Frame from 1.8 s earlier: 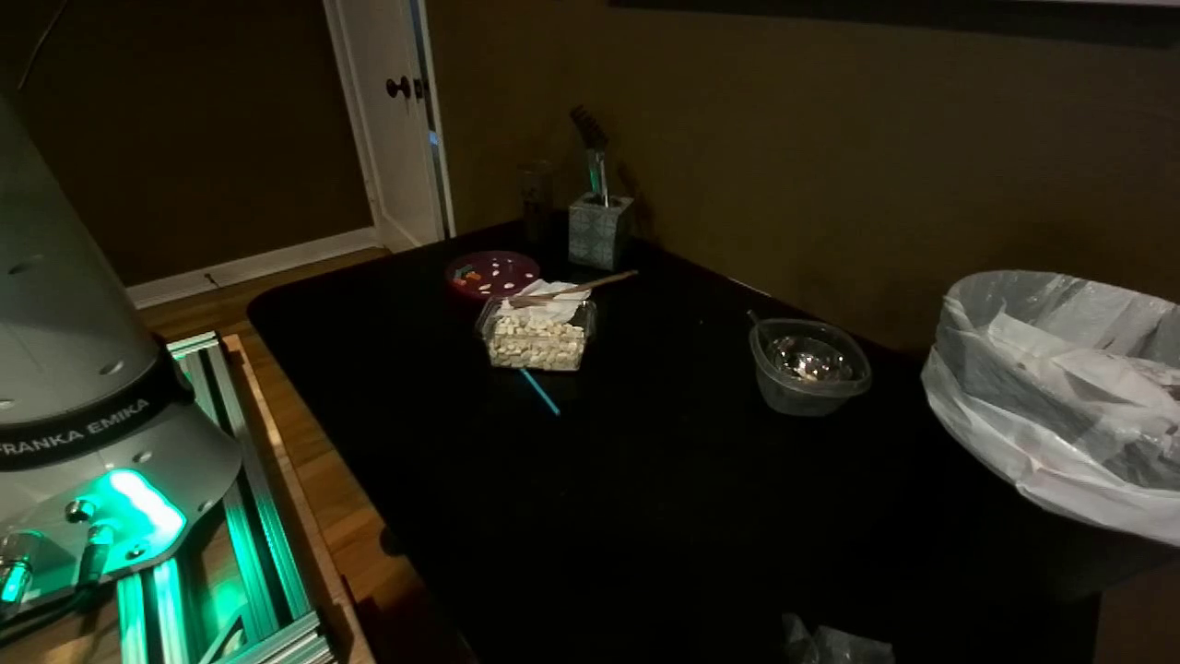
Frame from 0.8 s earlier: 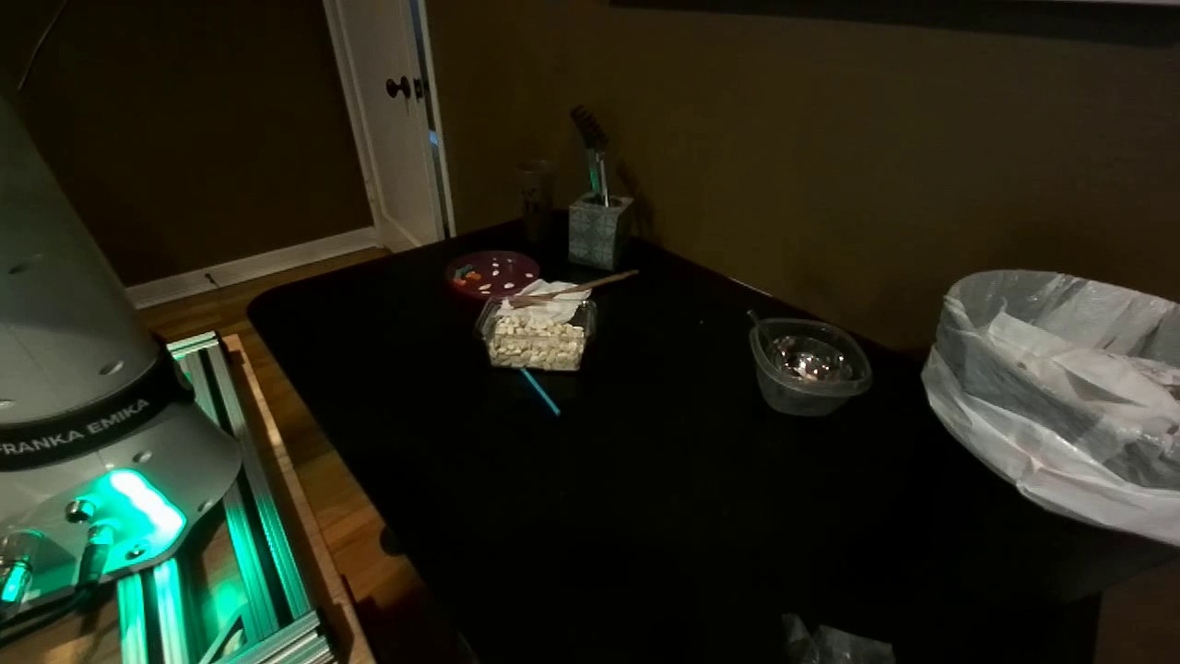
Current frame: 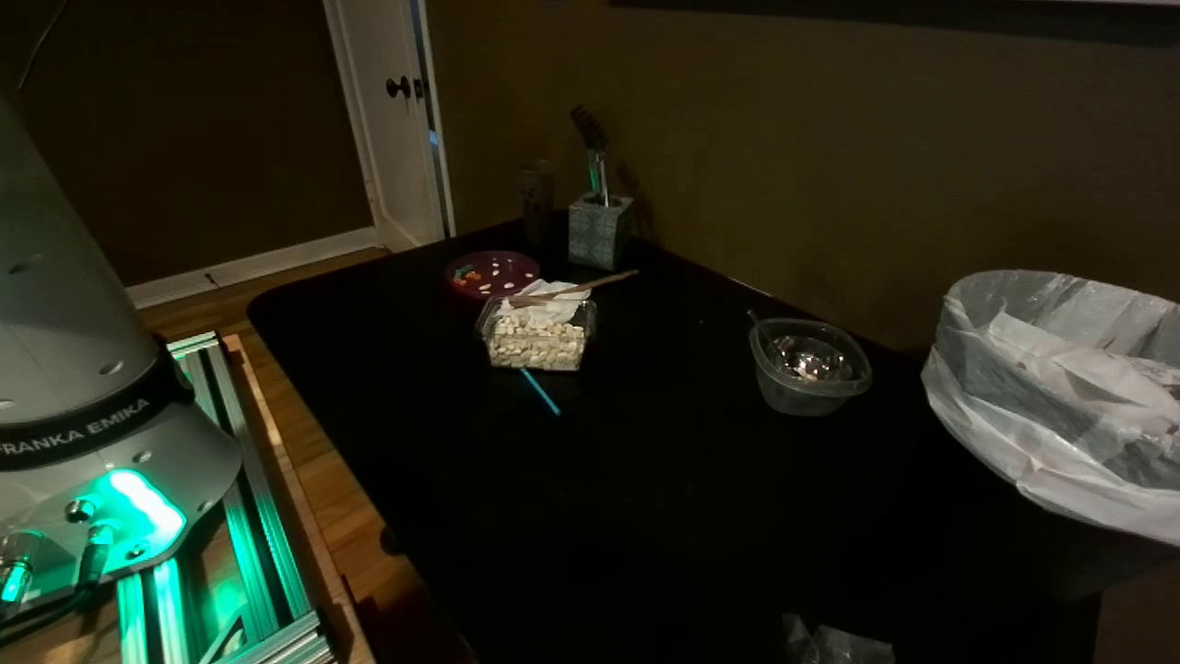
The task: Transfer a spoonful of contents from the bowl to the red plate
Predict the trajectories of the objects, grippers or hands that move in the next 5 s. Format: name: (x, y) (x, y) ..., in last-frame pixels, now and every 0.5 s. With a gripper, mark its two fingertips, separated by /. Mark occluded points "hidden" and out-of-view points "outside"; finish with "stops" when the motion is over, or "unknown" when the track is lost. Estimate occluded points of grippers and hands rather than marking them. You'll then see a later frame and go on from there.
gripper: outside outside (591, 14)/outside (615, 122)/(581, 100) (620, 120)/(586, 98) (614, 183)/(595, 160) (604, 203)/(588, 181) (614, 242)/(599, 219) (615, 268)/(598, 247) (614, 260)/(596, 237) (600, 283)/(582, 261)

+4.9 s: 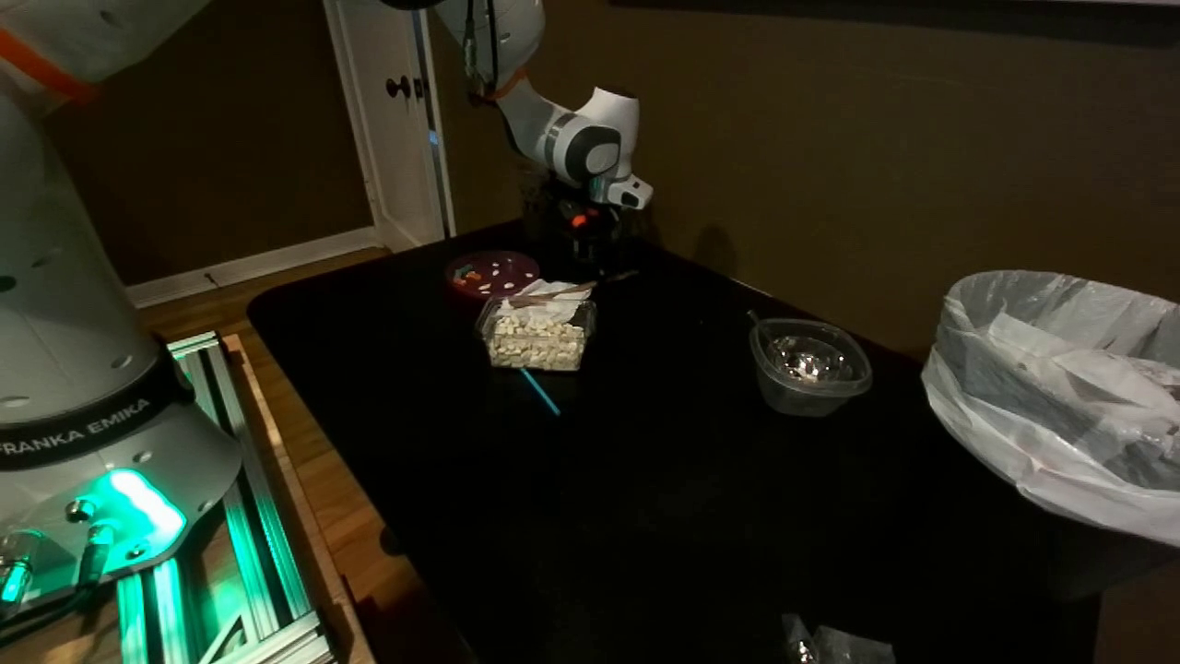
wooden spoon: (572, 288) (572, 288) (572, 288) (572, 288) (572, 288) (579, 286) (594, 270) (596, 241) (626, 231) (657, 226) (686, 220)
gripper: (602, 280)/(585, 258) (600, 282)/(583, 260) (609, 281)/(588, 261) (610, 286)/(591, 270) (602, 286)/(596, 281) (607, 286)/(603, 282) (630, 273)/(626, 268) (633, 243)/(628, 236) (651, 230)/(648, 222) (730, 260)/(730, 250) (764, 240)/(765, 228)

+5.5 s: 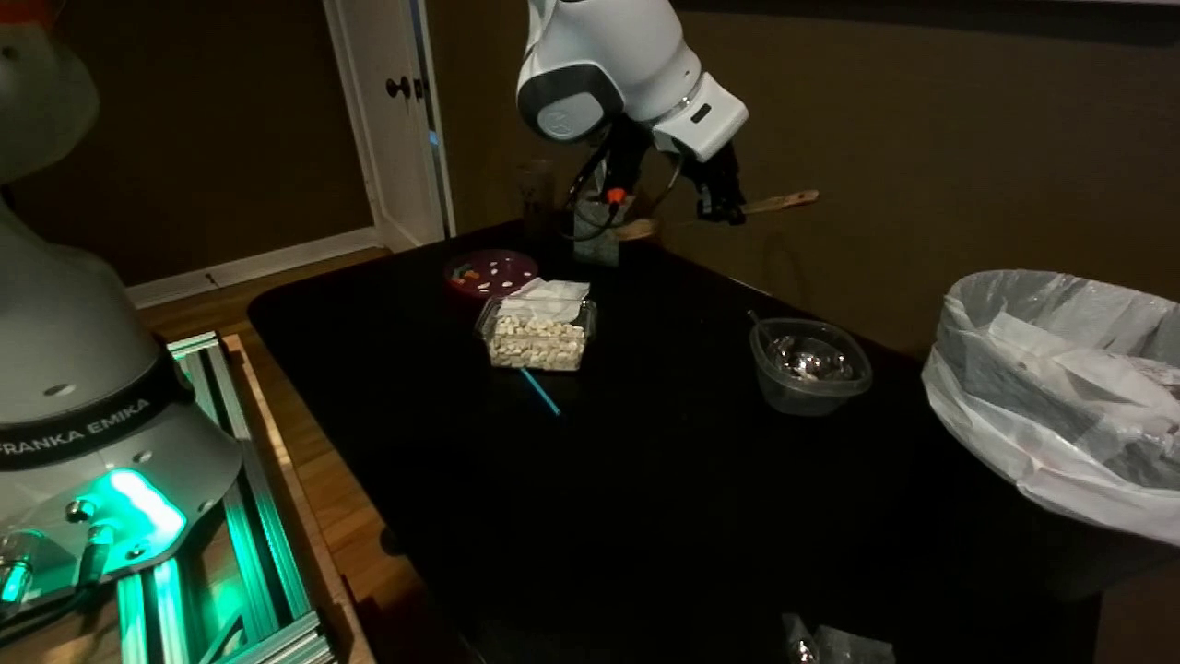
wooden spoon: (714, 214) (672, 221) (669, 229) (693, 217) (642, 229) (619, 225) (607, 247) (637, 247) (648, 262) (646, 272) (630, 295)
gripper: (738, 220)/(739, 208) (701, 223)/(701, 211) (696, 233)/(695, 222) (722, 209)/(720, 197) (667, 223)/(665, 212) (640, 217)/(638, 207) (628, 238)/(625, 229) (662, 230)/(658, 222) (667, 250)/(663, 241) (668, 258)/(664, 250) (653, 277)/(649, 269)

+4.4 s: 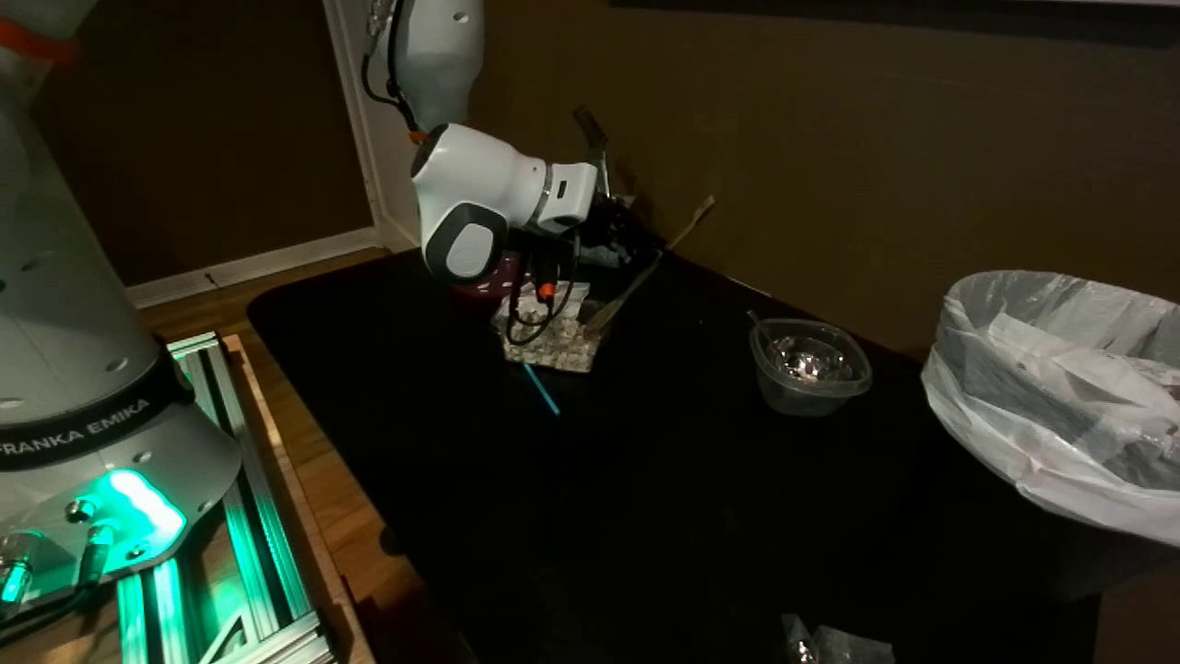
wooden spoon: (649, 267) (633, 290) (618, 314) (598, 331) (578, 337) (572, 322) (554, 279) (535, 266) (527, 268) (526, 275) (525, 281)
clear container of oats: (551, 334) (536, 341) (520, 349) (510, 354) stops
blue straw: (538, 386) (528, 390) (518, 395) (501, 400) stops
gripper: (670, 255)/(665, 247) (657, 273)/(653, 265) (643, 307)/(640, 299) (628, 328)/(627, 319) (610, 341)/(610, 332) (608, 331)/(610, 321) (594, 286)/(595, 277) (568, 272)/(568, 263) (565, 273)/(565, 264) (565, 274)/(565, 265) (559, 294)/(561, 285)

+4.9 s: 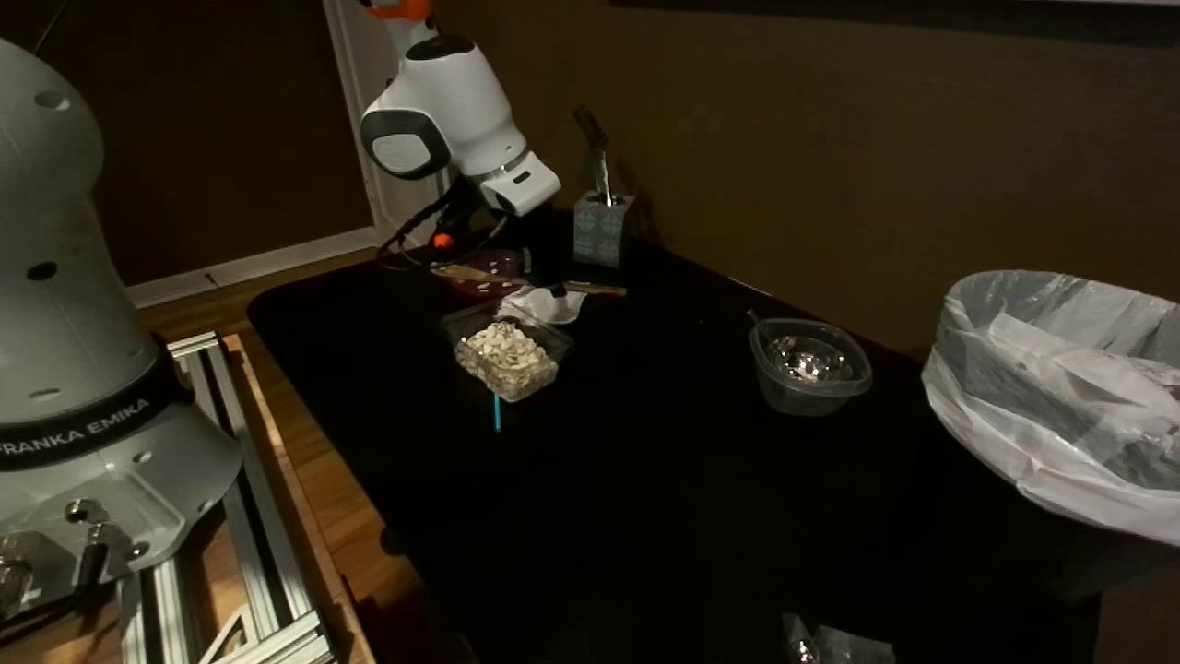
wooden spoon: (525, 282) (525, 272) (525, 262) (528, 249) (539, 220) (551, 182) (561, 156) (575, 165) (573, 160) (573, 152) (573, 145)
gripper: (560, 292)/(563, 283) (550, 301)/(553, 292) (545, 290)/(550, 281) (549, 263)/(554, 254) (555, 239)/(561, 230) (577, 192)/(582, 182) (579, 154)/(581, 143) (600, 160)/(599, 149) (596, 161)/(596, 151) (595, 148)/(593, 138) (596, 136)/(592, 126)

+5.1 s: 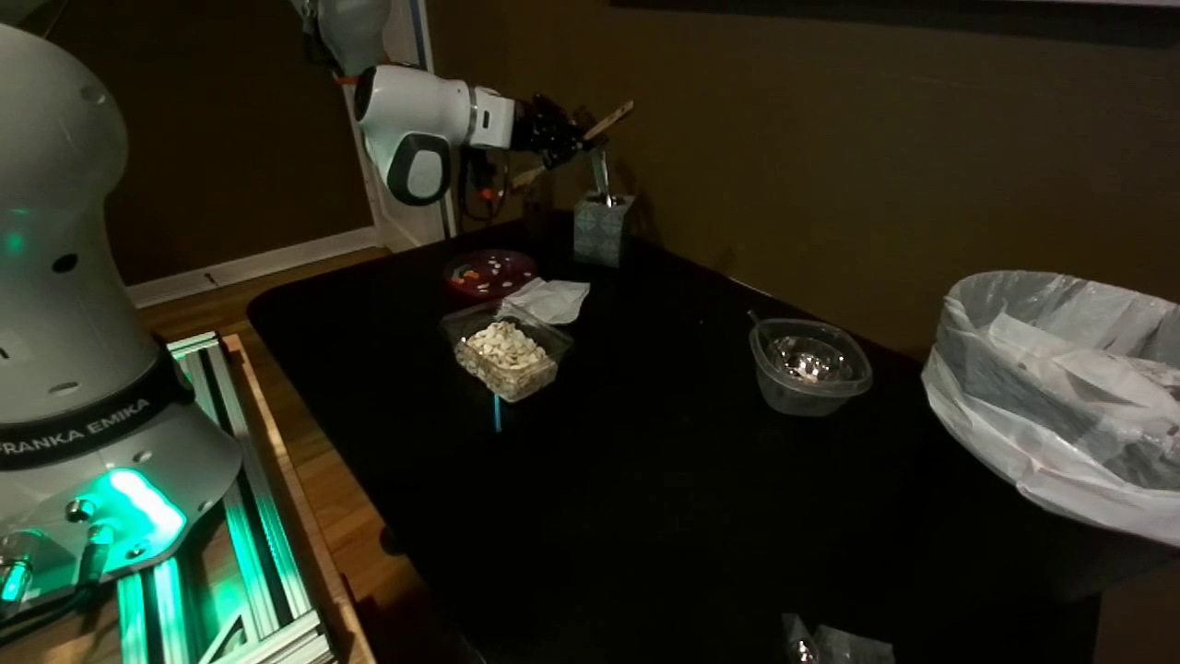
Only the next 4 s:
wooden spoon: (570, 148) (570, 154) (612, 214) (622, 260) (605, 280) (584, 290) (568, 286) (588, 323) (594, 334)
gripper: (590, 143)/(586, 133) (587, 151)/(584, 141) (646, 204)/(645, 194) (648, 269)/(648, 259) (634, 297)/(638, 287) (605, 316)/(612, 307) (585, 303)/(592, 295) (601, 340)/(609, 332) (601, 340)/(618, 327)

